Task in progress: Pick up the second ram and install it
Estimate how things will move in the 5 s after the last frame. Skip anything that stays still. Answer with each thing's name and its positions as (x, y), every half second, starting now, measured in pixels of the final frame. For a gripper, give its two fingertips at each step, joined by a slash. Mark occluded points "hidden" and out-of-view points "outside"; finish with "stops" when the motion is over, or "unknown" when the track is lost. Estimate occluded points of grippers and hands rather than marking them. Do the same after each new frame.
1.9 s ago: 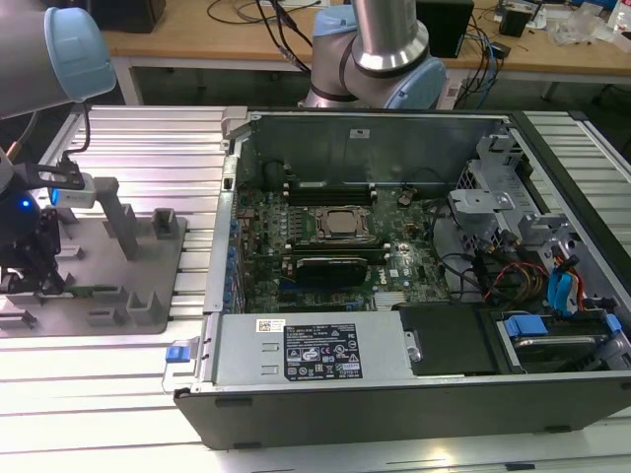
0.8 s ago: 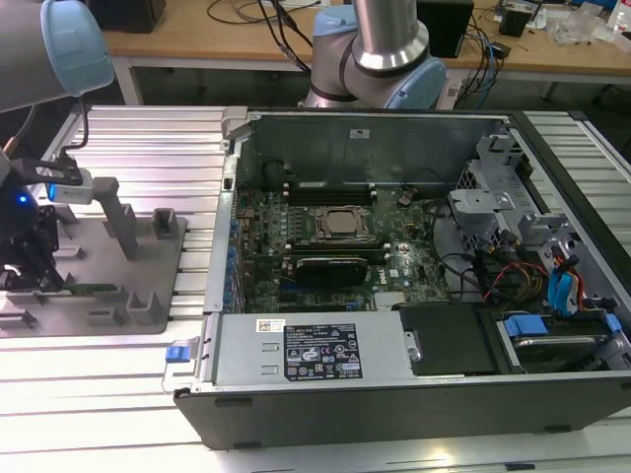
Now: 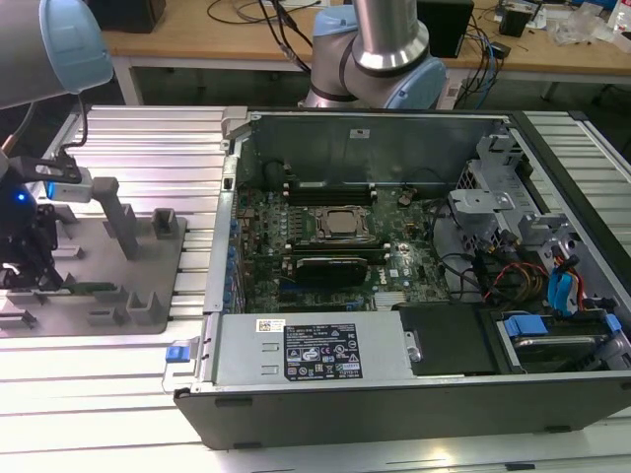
green RAM stick: (64, 289) (59, 281) (53, 273) (48, 264) (41, 255) (34, 244) (27, 234) (21, 221) (14, 206) (7, 192) (0, 177)
gripper: (31, 311)/(31, 311) (27, 305)/(27, 305) (18, 295)/(18, 295) (10, 287)/(10, 287) (4, 280)/(4, 280) outside outside outside outside outside outside

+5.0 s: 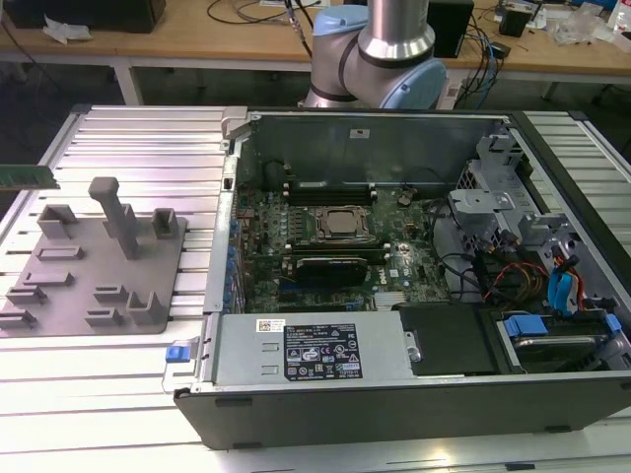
green RAM stick: (0, 177) (0, 157) (0, 148) (3, 147) (21, 147) (40, 147) (61, 147) (83, 147) (110, 147) (135, 147) (160, 147)
gripper: outside outside outside outside outside (7, 167)/(7, 167) (34, 168)/(34, 168) (55, 168)/(55, 168) (78, 168)/(78, 168) (106, 168)/(106, 168) (133, 168)/(133, 168)

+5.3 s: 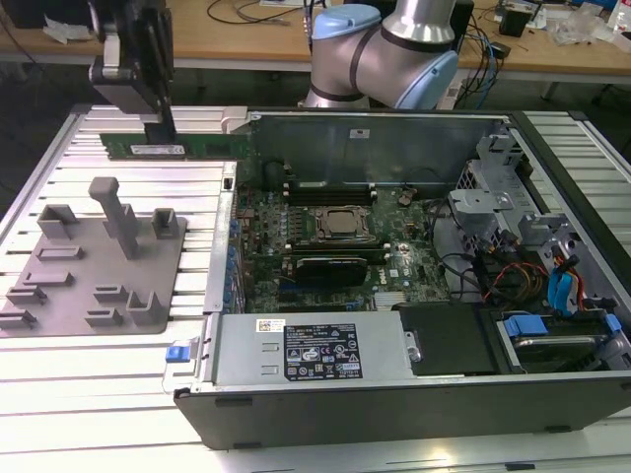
green RAM stick: (175, 147) (214, 147) (250, 149) (282, 151) (310, 154) (328, 155) (340, 156) (351, 157) (355, 161) (352, 162) (351, 167)
gripper: (150, 168)/(150, 168) (194, 168)/(194, 168) (228, 170)/(228, 170) (267, 173)/(267, 173) (294, 174)/(294, 174) (307, 175)/(307, 175) (321, 175)/(321, 175) (336, 174)/(336, 174) (339, 178)/(339, 178) (337, 180)/(337, 180) (335, 183)/(335, 183)

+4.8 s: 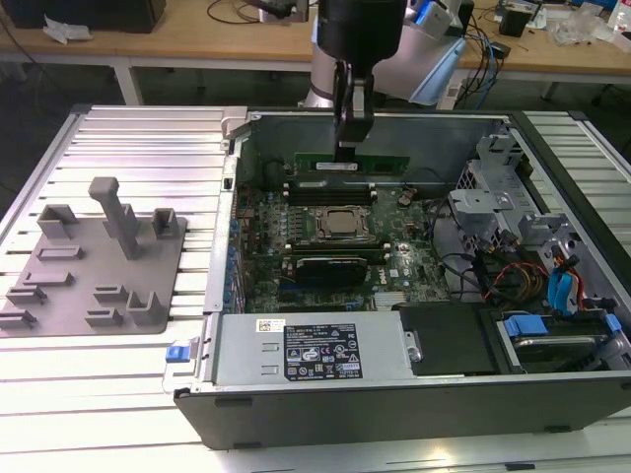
green RAM stick: (351, 164) (350, 172) (349, 181) (349, 190) (348, 198) (347, 205) (346, 210) (345, 212) stops
gripper: (335, 181)/(335, 181) (334, 188)/(334, 188) (333, 200)/(333, 200) (333, 206)/(333, 206) (332, 214)/(332, 214) (330, 221)/(330, 221) (330, 226)/(330, 226) (329, 228)/(329, 228) stops

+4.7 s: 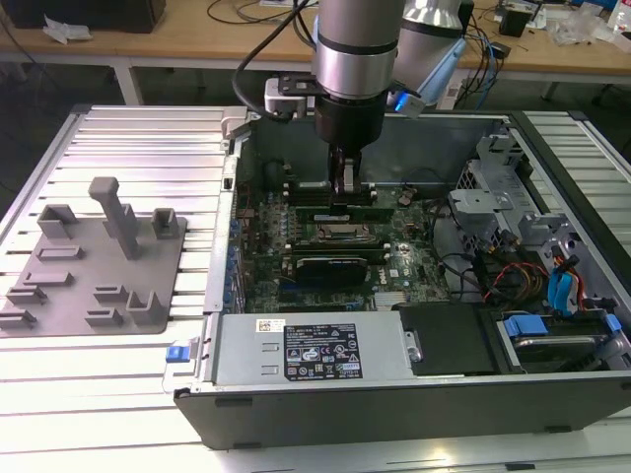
green RAM stick: (345, 216) (344, 218) (344, 221) (343, 226) (342, 230) (341, 234) (340, 237) stops
gripper: (329, 232)/(329, 232) (328, 232)/(328, 232) (328, 236)/(328, 236) (327, 242)/(327, 242) (326, 245)/(326, 245) (325, 249)/(325, 249) (323, 252)/(323, 252) stops

